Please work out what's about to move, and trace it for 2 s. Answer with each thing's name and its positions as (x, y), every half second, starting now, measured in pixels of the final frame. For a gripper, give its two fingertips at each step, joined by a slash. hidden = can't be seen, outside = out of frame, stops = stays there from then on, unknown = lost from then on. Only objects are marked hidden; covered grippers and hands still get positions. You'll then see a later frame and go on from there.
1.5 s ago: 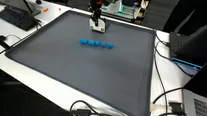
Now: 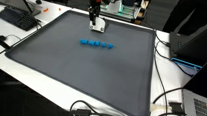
gripper: (97, 20)/(94, 25) (96, 13)/(93, 20) (92, 9)/(94, 16) (91, 8)/(100, 14) (93, 9)/(106, 13)

